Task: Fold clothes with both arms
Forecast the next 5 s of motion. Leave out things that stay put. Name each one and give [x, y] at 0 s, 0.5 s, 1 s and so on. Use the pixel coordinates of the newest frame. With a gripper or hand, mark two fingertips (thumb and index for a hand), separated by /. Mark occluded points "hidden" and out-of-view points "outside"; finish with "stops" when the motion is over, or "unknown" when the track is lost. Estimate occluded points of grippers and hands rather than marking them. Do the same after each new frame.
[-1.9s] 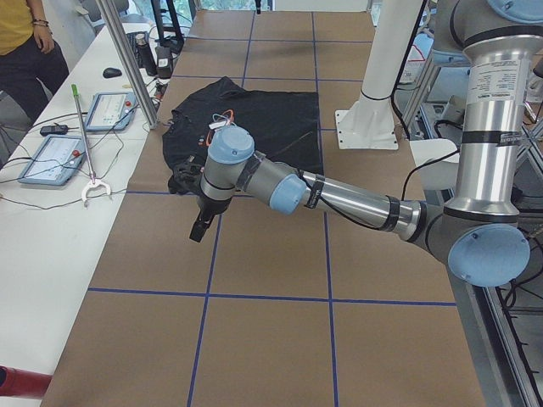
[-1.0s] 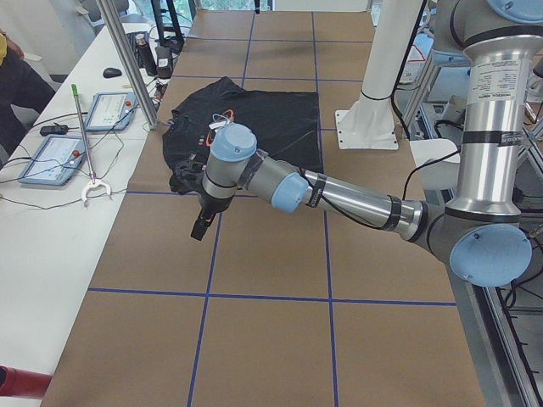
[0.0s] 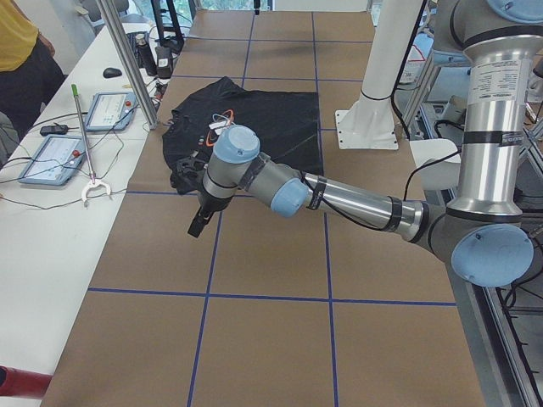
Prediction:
human hand on the right: [48, 47]/[53, 54] outside outside outside outside outside outside [64, 50]/[70, 56] [63, 47]/[69, 53] [61, 43]/[67, 49] [59, 38]/[66, 44]
robot's right gripper: [258, 15]/[256, 9] [257, 22]/[256, 17] [242, 43]/[245, 37] [223, 68]/[230, 62] [218, 76]/[225, 71] [218, 77]/[225, 72] [220, 78]/[227, 73] [221, 78]/[227, 74] [222, 78]/[226, 75] [224, 77]/[224, 77] [221, 76]/[221, 76]

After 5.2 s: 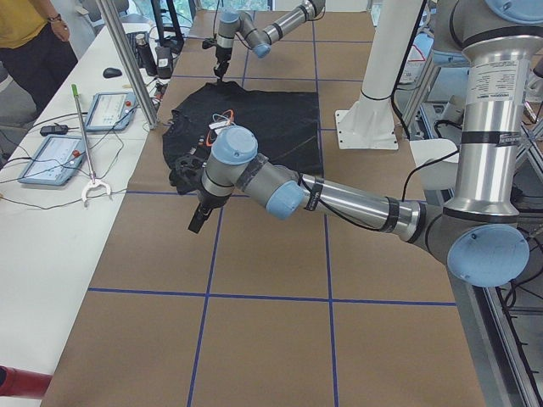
human hand on the right: [58, 36]/[65, 42] [44, 37]/[51, 43] [30, 38]/[37, 44] [28, 40]/[35, 46] [38, 43]/[44, 49] [47, 45]/[54, 51] [57, 46]/[63, 52] [66, 48]/[71, 53] [59, 58]/[65, 64] [52, 69]/[58, 75] [48, 65]/[54, 71]
robot's left gripper: [195, 228]/[210, 203] [195, 230]/[210, 204] [195, 229]/[210, 204] [194, 228]/[209, 203] [195, 228]/[209, 203] [191, 222]/[206, 197] [191, 195]/[205, 172] [189, 174]/[200, 153] [164, 184]/[176, 166] [167, 190]/[177, 176] [168, 194]/[174, 185]
robot's right gripper: [220, 82]/[220, 82] [217, 94]/[217, 94] [218, 97]/[218, 97] [218, 98]/[218, 98] [218, 98]/[218, 97] [216, 100]/[219, 96] [210, 95]/[218, 88] [213, 81]/[221, 75] [223, 70]/[231, 65] [226, 66]/[233, 62] [226, 66]/[233, 61]

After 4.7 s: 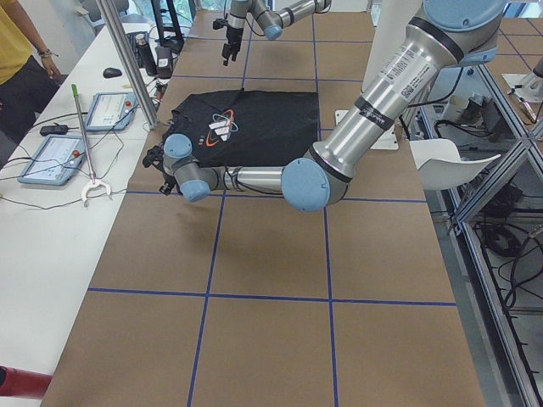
human hand on the right: [49, 73]/[56, 79] [46, 60]/[52, 66] [44, 46]/[48, 52] [43, 36]/[47, 42] [43, 29]/[47, 35] [53, 27]/[57, 33] [69, 30]/[75, 36] [82, 34]/[90, 39] [69, 46]/[77, 51] [56, 57]/[63, 63] [61, 66]/[65, 77]
robot's left gripper: [168, 192]/[175, 182] [169, 194]/[176, 184] [175, 197]/[182, 188] [176, 195]/[181, 187] [175, 194]/[181, 186] [177, 193]/[182, 187] [178, 191]/[179, 189] [177, 181]/[177, 181] [186, 160]/[186, 160] [197, 135]/[197, 135] [196, 128]/[196, 128]

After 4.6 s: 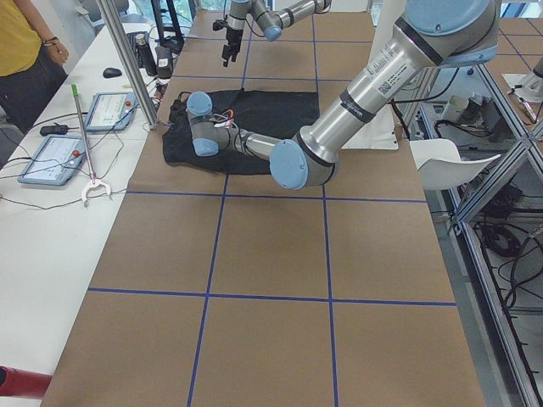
green-handled reacher tool: [87, 146] [87, 146] [87, 146] [82, 134] [61, 83] [41, 31] [19, 12] stops
human hand on the right: [54, 58]/[61, 64] [62, 67]/[66, 78] [70, 75]/[70, 92] [73, 74]/[71, 94] [60, 42]/[62, 55] [47, 10]/[52, 17] [18, 10]/[26, 14] [17, 10]/[25, 14] [15, 11]/[24, 15] [16, 12]/[24, 17] [19, 13]/[27, 19]
robot's left gripper: [197, 133]/[197, 133] [195, 129]/[195, 129] [190, 130]/[190, 130] [189, 132]/[189, 132] [188, 129]/[189, 124] [192, 126]/[197, 110] [210, 131]/[216, 114] [217, 127]/[221, 109] [215, 126]/[220, 107] stops
robot's right gripper: [226, 67]/[233, 62] [226, 67]/[233, 62] [226, 67]/[233, 63] [226, 67]/[233, 63] [226, 67]/[233, 63] [224, 65]/[232, 61] [242, 68]/[253, 65] [276, 79]/[289, 75] [296, 84]/[309, 81] [304, 93]/[316, 90] [308, 92]/[320, 89]

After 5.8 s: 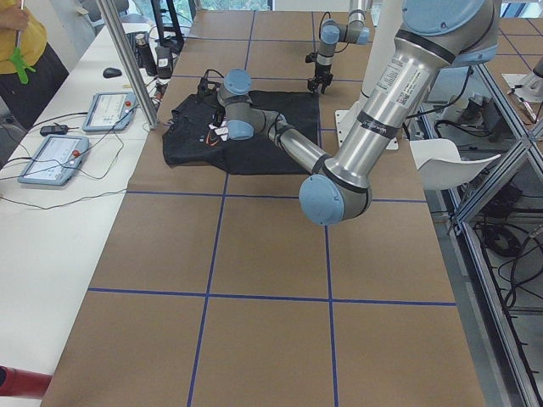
green-handled reacher tool: [21, 15] [24, 16] [27, 17] [28, 17] [27, 17] [26, 17] [30, 21] [34, 26] [37, 30] [38, 33] [38, 37]
human hand on the right: [19, 12]/[28, 19] outside outside outside outside outside outside outside [31, 26]/[37, 34] [34, 28]/[41, 36] [38, 30]/[45, 38]
robot's left gripper: [215, 122]/[220, 104] [215, 121]/[220, 103] [215, 121]/[220, 102] [229, 132]/[229, 112] [275, 152]/[268, 134] [309, 166]/[299, 150] [323, 172]/[314, 158] [326, 175]/[317, 163] [326, 176]/[318, 166] [324, 175]/[320, 169] [319, 168]/[319, 168]
robot's right gripper: [312, 96]/[322, 93] [316, 95]/[317, 95] [315, 92]/[315, 92] [313, 87]/[313, 87] [310, 84]/[310, 84] stops

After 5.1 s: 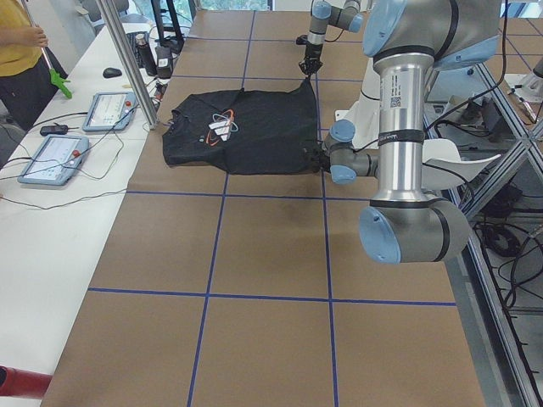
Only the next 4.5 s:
black printed T-shirt: [243, 130] [244, 127] [245, 126] [248, 126] [251, 127] [246, 127] [237, 126] [231, 125] [229, 125] [227, 125]
green-handled reacher tool: [38, 37] [31, 26] [25, 18] [22, 18] [20, 17] [13, 21] [4, 27] hidden hidden [32, 8]
human hand on the right: [39, 31]/[46, 39] [30, 22]/[38, 30] [26, 15]/[34, 22] [30, 11]/[37, 18] [35, 6]/[41, 13] [28, 5]/[34, 12] [16, 6]/[21, 14] [9, 12]/[13, 20] outside outside
robot's left gripper: [319, 165]/[319, 165] [321, 151]/[321, 151] [326, 134]/[326, 134] [332, 123]/[332, 123] [331, 119]/[331, 119] [294, 114]/[294, 114] [254, 124]/[254, 124] [235, 134]/[235, 134] [218, 137]/[218, 137] [201, 146]/[201, 146]
robot's right gripper: [307, 82]/[307, 82] [308, 79]/[308, 79] [314, 74]/[314, 74] [321, 68]/[321, 68] [320, 64]/[320, 64] [288, 69]/[288, 69] [256, 60]/[257, 60] [241, 58]/[242, 58] [229, 63]/[229, 63] [220, 69]/[221, 69]

